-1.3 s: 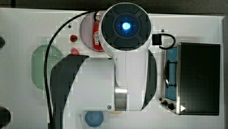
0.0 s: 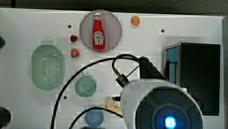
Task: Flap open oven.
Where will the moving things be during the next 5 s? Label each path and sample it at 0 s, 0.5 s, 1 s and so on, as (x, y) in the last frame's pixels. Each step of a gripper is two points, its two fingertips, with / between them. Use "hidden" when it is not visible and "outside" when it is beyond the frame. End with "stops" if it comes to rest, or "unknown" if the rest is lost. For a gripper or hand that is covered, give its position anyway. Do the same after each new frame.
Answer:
blue oven door with black handle: (171, 73) (171, 73) (171, 73) (171, 73) (171, 73) (171, 73) (170, 73) (166, 73) (162, 73) (157, 73) (151, 73)
gripper: (134, 95)/(129, 89) (143, 86)/(137, 81) (161, 85)/(154, 82) (172, 79)/(165, 78) (179, 80)/(173, 79) (177, 78)/(171, 77) (176, 77)/(170, 76) (175, 76)/(169, 75) (164, 73)/(159, 73) (146, 71)/(142, 72) (139, 77)/(135, 77)

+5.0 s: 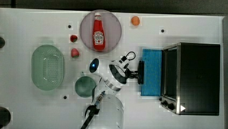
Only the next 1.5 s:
gripper: (139, 76)/(135, 77) (139, 76)/(135, 76) (133, 66)/(128, 65) (127, 57)/(122, 53)

